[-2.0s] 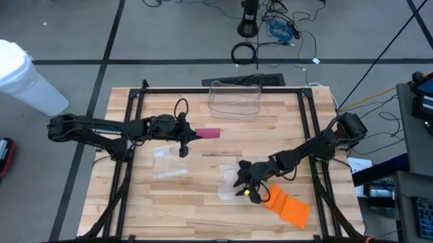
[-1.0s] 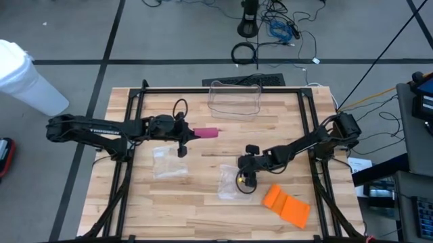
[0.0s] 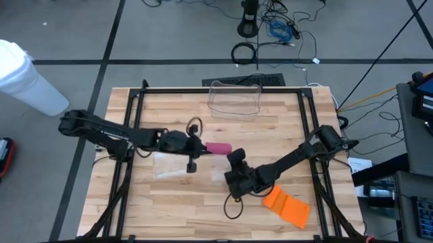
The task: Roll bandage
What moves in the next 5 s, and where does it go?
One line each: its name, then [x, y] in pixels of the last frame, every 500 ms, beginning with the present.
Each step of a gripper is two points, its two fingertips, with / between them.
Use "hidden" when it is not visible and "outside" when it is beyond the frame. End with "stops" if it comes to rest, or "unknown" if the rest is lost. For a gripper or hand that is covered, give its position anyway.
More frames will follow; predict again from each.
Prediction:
pink rolled bandage: [219, 148] [216, 148] [215, 151] [214, 153] [214, 155] [214, 157] [214, 157] [214, 158] [216, 161] [217, 163] [220, 163]
clear plastic bag: [225, 173] [223, 166] [224, 167] [227, 166] [230, 164] [231, 164] [232, 165] [233, 165] [234, 168] [235, 169] [239, 167]
robot's left gripper: [211, 151]/[211, 152] [211, 154]/[211, 154] [208, 155]/[208, 156] [206, 153]/[206, 154] [207, 158]/[207, 159] [207, 155]/[207, 156] [207, 156]/[207, 157] [207, 159]/[206, 160] [211, 163]/[210, 165] [212, 163]/[209, 168] [214, 165]/[214, 165]
robot's right gripper: [228, 155]/[228, 155] [228, 155]/[228, 155] [227, 155]/[227, 155] [228, 154]/[228, 154] [226, 154]/[226, 154] [227, 156]/[227, 156] [225, 156]/[225, 156] [224, 157]/[224, 157] [220, 159]/[220, 159] [224, 159]/[224, 159] [227, 159]/[227, 159]

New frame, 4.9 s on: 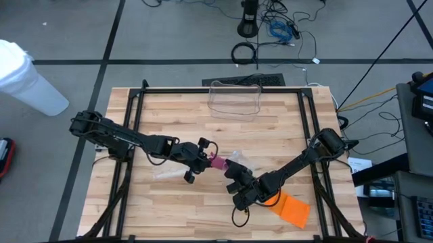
pink rolled bandage: [219, 163] [221, 162] [222, 168] [220, 153] [218, 157] [216, 157] [215, 156] [214, 155] [214, 153] [215, 151] [216, 148]
clear plastic bag: [238, 167] [240, 166] [237, 169] [225, 165] [216, 175] [216, 180] [216, 180] [217, 181] [219, 180] [222, 174] [225, 167]
robot's left gripper: [213, 164]/[213, 166] [215, 165]/[215, 166] [214, 169]/[214, 170] [213, 155]/[213, 155] [211, 160]/[211, 160] [210, 160]/[210, 160] [209, 158]/[209, 158] [208, 157]/[208, 158] [208, 157]/[208, 158] [213, 161]/[213, 162] [211, 151]/[211, 152]
robot's right gripper: [227, 159]/[227, 159] [231, 158]/[231, 158] [231, 159]/[231, 159] [227, 176]/[227, 173] [237, 173]/[238, 167] [240, 171]/[242, 166] [233, 171]/[235, 166] [229, 172]/[231, 168] [230, 168]/[230, 168] [235, 157]/[235, 157] [241, 158]/[241, 158]

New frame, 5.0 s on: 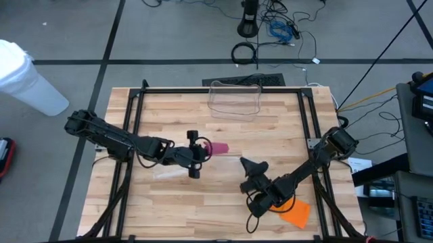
pink rolled bandage: [216, 148] [214, 145] [214, 146] [214, 146] [213, 146] [213, 146] [215, 154] [217, 158] [218, 157] [214, 151] [214, 151]
clear plastic bag: [225, 167] [229, 171] [233, 178] [234, 180] [234, 178] [234, 170] [234, 161] [229, 156] [226, 155] [223, 151] [222, 151]
robot's left gripper: [211, 151]/[211, 152] [209, 148]/[209, 150] [209, 149]/[209, 150] [209, 149]/[209, 150] [208, 149]/[209, 150] [208, 149]/[208, 150] [210, 158]/[210, 159] [211, 162]/[211, 163] [212, 162]/[211, 163] [209, 155]/[209, 156] [208, 155]/[208, 156]
robot's right gripper: [241, 158]/[241, 158] [240, 176]/[240, 176] [243, 191]/[244, 188] [240, 198]/[240, 189] [240, 189]/[240, 185] [241, 178]/[241, 178] [239, 167]/[239, 167] [230, 163]/[230, 163] [229, 157]/[229, 157] [228, 153]/[228, 153] [225, 152]/[225, 152]

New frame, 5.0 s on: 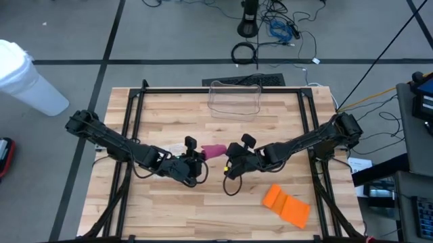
pink rolled bandage: [214, 151] [211, 149] [209, 143] [208, 141] [209, 141] [212, 143] [209, 140] [208, 135] [202, 131] [201, 131] [205, 137]
clear plastic bag: [222, 151] [222, 143] [222, 133] [225, 132] [227, 130] [229, 142] [232, 149] [233, 150] [234, 150] [233, 149] [225, 149]
robot's left gripper: [208, 155]/[208, 156] [205, 153]/[205, 154] [204, 149]/[204, 151] [204, 147]/[204, 148] [205, 147]/[205, 148] [209, 150]/[209, 151] [205, 145]/[205, 146] [204, 139]/[204, 140] [199, 134]/[199, 135] stops
robot's right gripper: [225, 152]/[225, 152] [224, 143]/[224, 143] [219, 145]/[219, 145] [219, 148]/[219, 148] [223, 145]/[223, 145] [223, 145]/[223, 145] [238, 148]/[238, 148] [230, 147]/[231, 138] [227, 143]/[227, 134] [227, 147]/[226, 139] [229, 142]/[229, 142]

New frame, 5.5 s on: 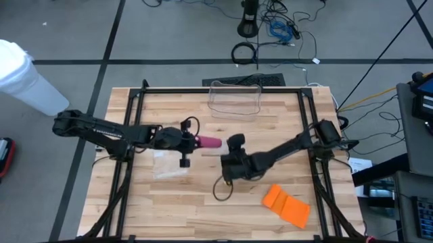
pink rolled bandage: [209, 142] [212, 144] [209, 140] [209, 137] [209, 137] [210, 139] [210, 141] [210, 143] [212, 148] [217, 156] [219, 158]
robot's left gripper: [204, 146]/[204, 147] [206, 148]/[206, 149] [204, 143]/[204, 144] [203, 138]/[203, 139] [205, 142]/[205, 144] [205, 145]/[205, 146] [205, 145]/[205, 146] [204, 145]/[204, 146] [205, 151]/[205, 152] [210, 154]/[210, 155] [211, 159]/[211, 161]
robot's right gripper: [228, 140]/[228, 140] [228, 143]/[228, 143] [228, 145]/[228, 145] [232, 147]/[232, 147] [224, 160]/[224, 160] [224, 159]/[224, 159] [224, 157]/[224, 157] [224, 158]/[224, 158] [227, 153]/[227, 153] stops

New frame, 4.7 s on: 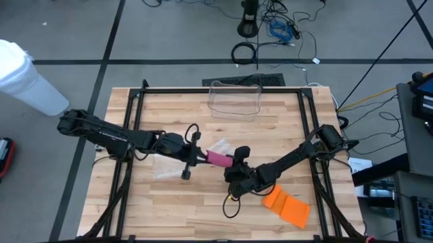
pink rolled bandage: [219, 159] [219, 157] [219, 155] [220, 154] [218, 149] [216, 143] stops
clear plastic bag: [216, 150] [216, 151] [219, 153] [228, 156] [234, 157] [230, 161] [229, 164] [231, 165] [231, 165] [229, 161] [227, 156]
robot's left gripper: [212, 161]/[211, 163] [212, 157]/[212, 158] [212, 153]/[212, 154] [211, 151]/[211, 152] [209, 143]/[209, 145] stops
robot's right gripper: [227, 154]/[227, 154] [225, 154]/[225, 154] [227, 155]/[227, 155] [229, 157]/[229, 157] [230, 160]/[230, 160] [229, 163]/[229, 163] [232, 187]/[233, 183] [235, 180]/[236, 174] [236, 181]/[236, 175] [236, 177]/[236, 171] [234, 172]/[235, 167]

